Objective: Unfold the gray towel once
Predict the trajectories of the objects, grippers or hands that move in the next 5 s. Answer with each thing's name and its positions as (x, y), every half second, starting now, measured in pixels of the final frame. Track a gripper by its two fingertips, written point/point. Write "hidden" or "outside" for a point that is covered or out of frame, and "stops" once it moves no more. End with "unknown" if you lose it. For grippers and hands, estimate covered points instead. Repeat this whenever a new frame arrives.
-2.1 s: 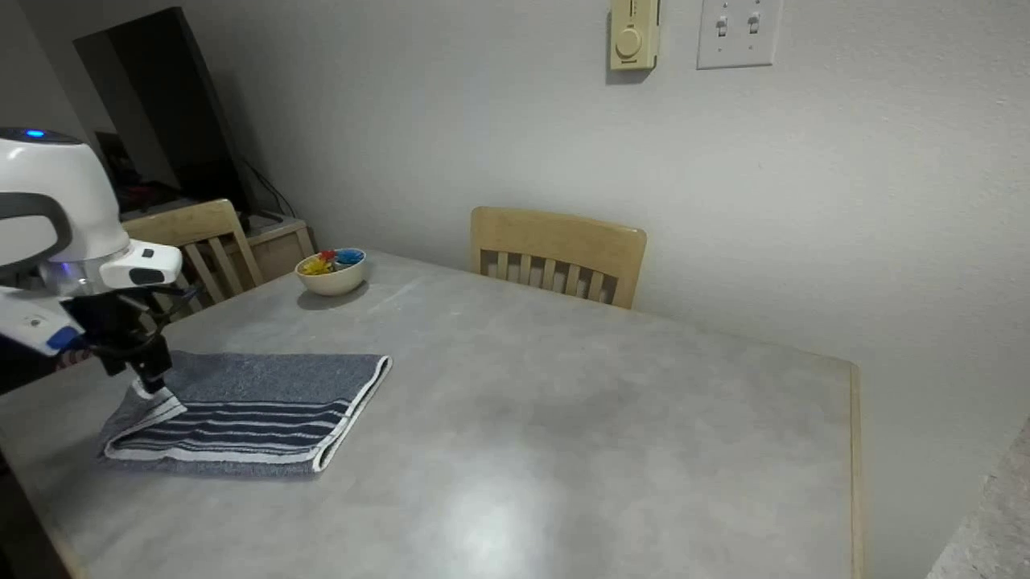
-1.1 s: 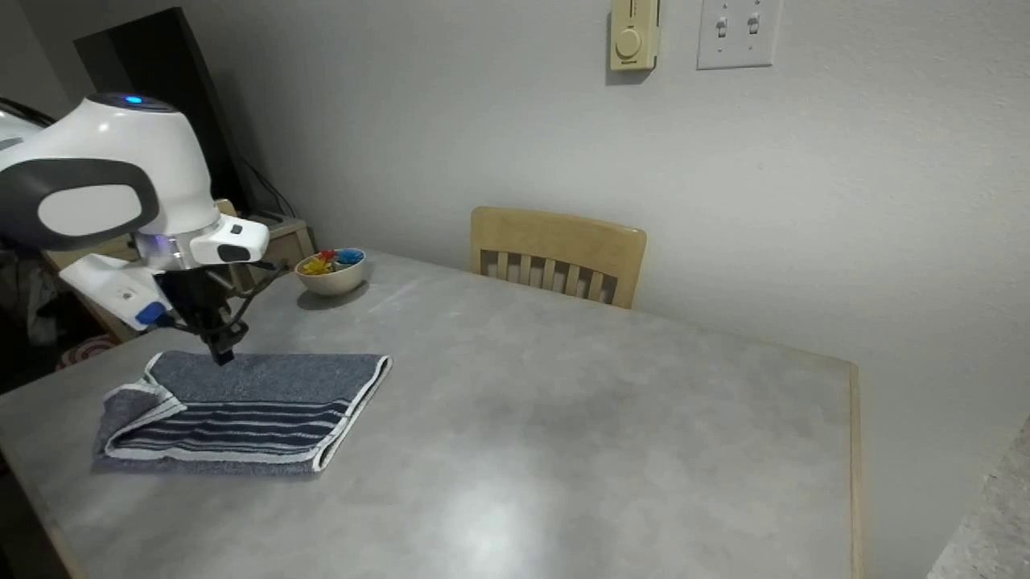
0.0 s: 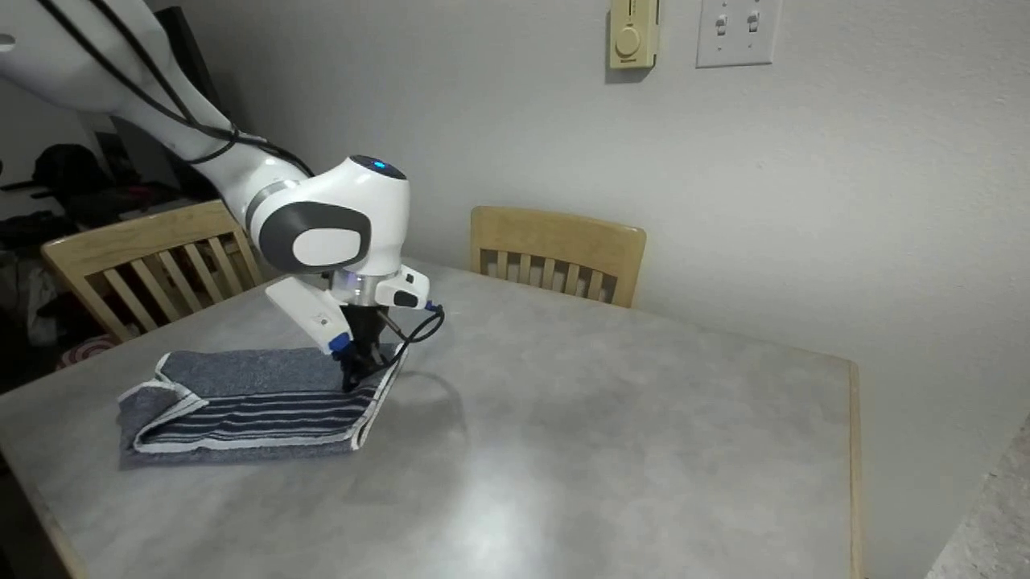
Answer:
gray striped towel: (262, 405) (277, 400) (291, 396) (291, 396) (291, 396) (291, 396) (291, 396) (291, 396) (297, 390) stops
gripper: (352, 391)/(351, 390) (429, 369)/(429, 369) (468, 362)/(468, 361) (403, 367)/(402, 366) (326, 399)/(326, 398) (265, 424)/(264, 424) (235, 456)/(235, 456) (246, 458)/(245, 457) (247, 434)/(247, 434) (213, 400)/(213, 400) (209, 389)/(196, 381)

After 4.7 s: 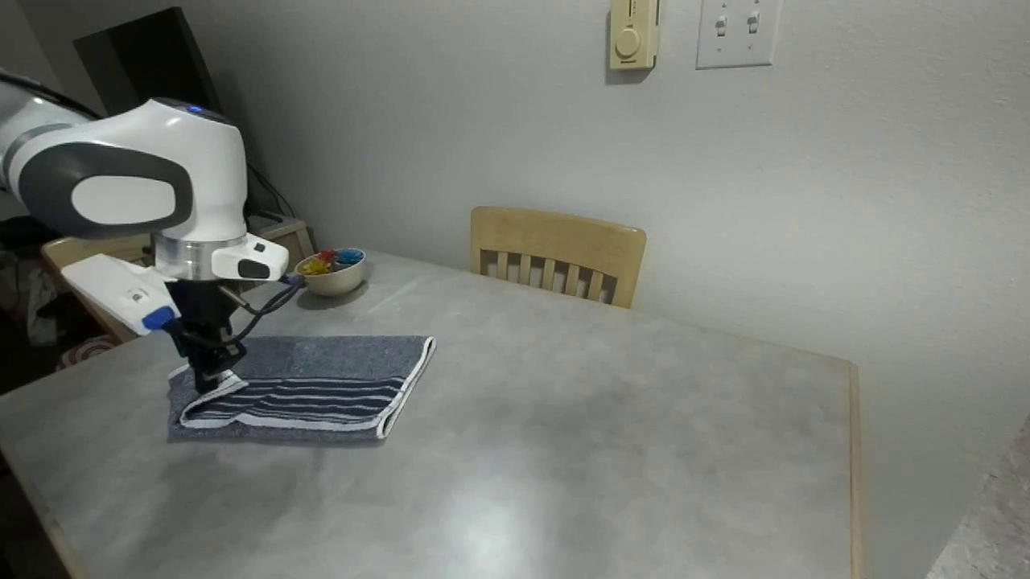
gray striped towel: (299, 388) (299, 388) (299, 388) (299, 388) (299, 388) (299, 388) (299, 388) (300, 387) (304, 381) (323, 374) (364, 365)
gripper: (209, 388)/(208, 388) (211, 388)/(188, 374) (300, 359)/(267, 318) (306, 374)/(288, 338) (257, 422)/(226, 374) (229, 430)/(192, 388) (205, 432)/(151, 396) (220, 440)/(161, 415) (225, 427)/(170, 411) (241, 415)/(198, 401) (292, 405)/(256, 392)

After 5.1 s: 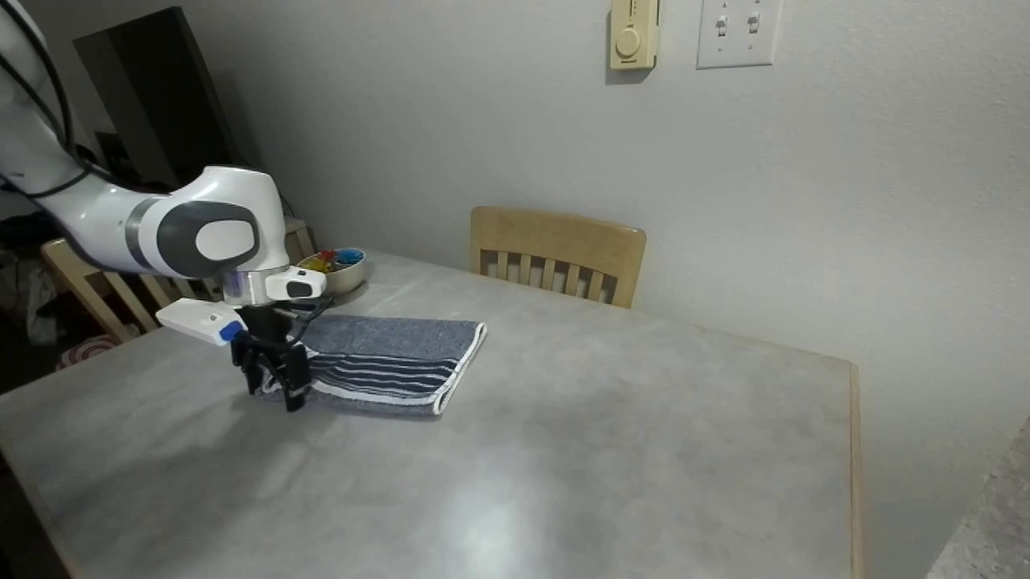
gripper: (294, 406)/(259, 392) (303, 416)/(268, 400) (304, 415)/(269, 399) (303, 410)/(273, 396) (256, 396)/(235, 391) (252, 336)/(234, 345) (299, 321)/(262, 323) (269, 336)/(223, 329) (260, 336)/(204, 334) (280, 345)/(223, 344) (290, 359)/(234, 356)

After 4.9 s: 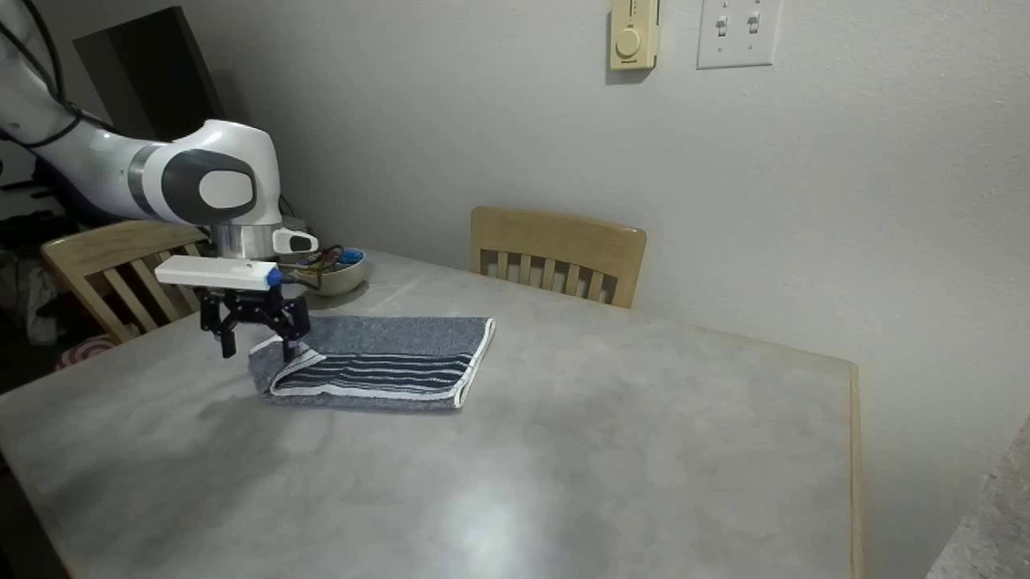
gray striped towel: (373, 360) (374, 360) (375, 360) (376, 359) (373, 358) (372, 358) (354, 363) (352, 363) stops
gripper: (289, 358)/(233, 355) (294, 365)/(240, 361) (290, 375)/(250, 371) (278, 374)/(267, 373) (273, 361)/(271, 360) (276, 357)/(275, 357) (247, 359)/(246, 359) (247, 361)/(240, 364) (248, 355)/(231, 362) (242, 323)/(208, 322) (257, 298)/(219, 295)

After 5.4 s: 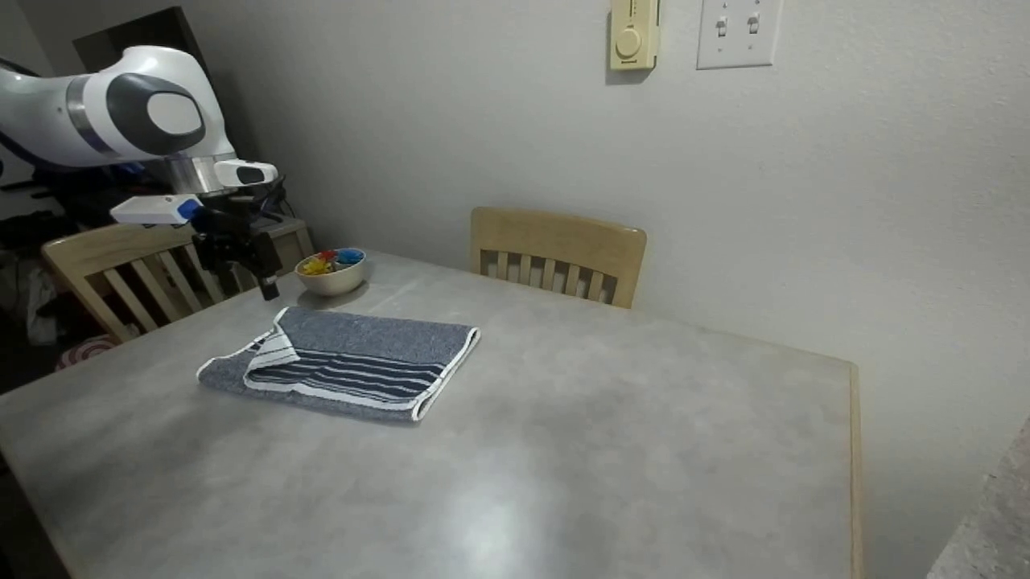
gripper: (273, 296)/(236, 293) (279, 320)/(240, 313) (271, 345)/(231, 330) (259, 364)/(224, 343) (264, 367)/(236, 343) (268, 369)/(243, 344) (270, 371)/(250, 350) (264, 368)/(257, 360) (263, 379)/(262, 379) (272, 384)/(272, 384) (274, 380)/(273, 380)

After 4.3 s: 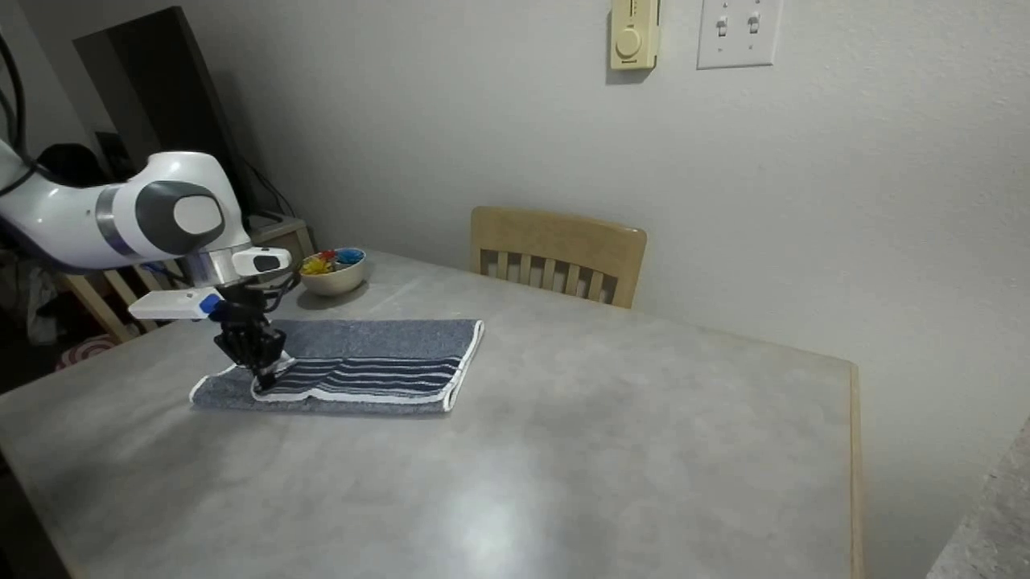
gripper: (268, 384)/(267, 384) (275, 382)/(274, 382) (260, 374)/(260, 374) (254, 374)/(253, 374) (247, 395)/(222, 400) (257, 386)/(199, 398) (263, 375)/(211, 382) (240, 350)/(192, 352) (245, 326)/(227, 329) (273, 327)/(273, 327) (277, 344)/(277, 344)

